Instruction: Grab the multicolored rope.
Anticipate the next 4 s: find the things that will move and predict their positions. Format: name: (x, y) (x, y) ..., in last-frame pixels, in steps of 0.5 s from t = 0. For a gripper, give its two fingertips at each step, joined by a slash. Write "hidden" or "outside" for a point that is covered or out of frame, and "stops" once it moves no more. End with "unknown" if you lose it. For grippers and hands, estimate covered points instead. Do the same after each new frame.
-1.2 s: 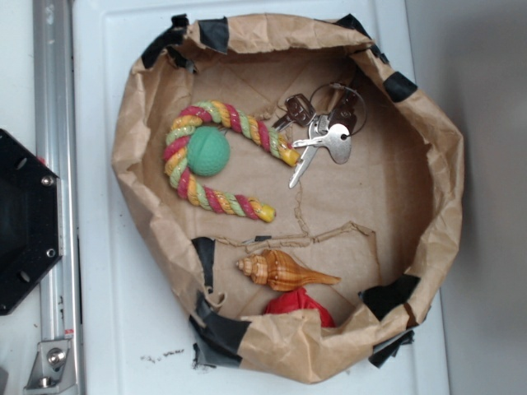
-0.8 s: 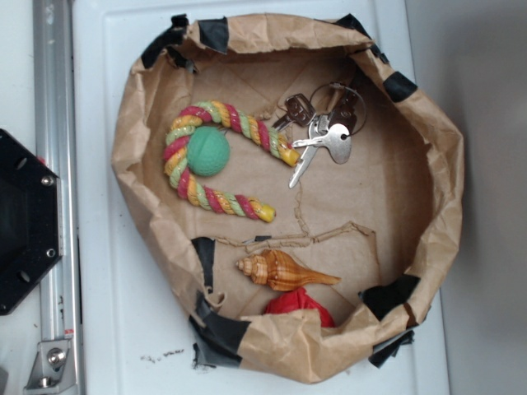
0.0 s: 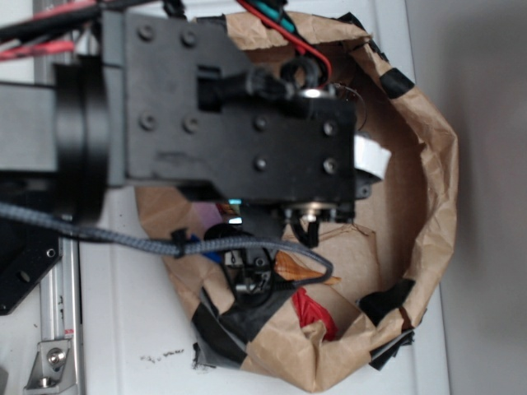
robot's right gripper: (241, 135)/(247, 223) (225, 149)/(226, 228) (252, 88)/(265, 177) (237, 158)/(226, 233) (241, 155)/(211, 220) (250, 144)/(214, 202) (240, 158)/(225, 191) (232, 153)/(224, 185) (252, 96)/(254, 141)

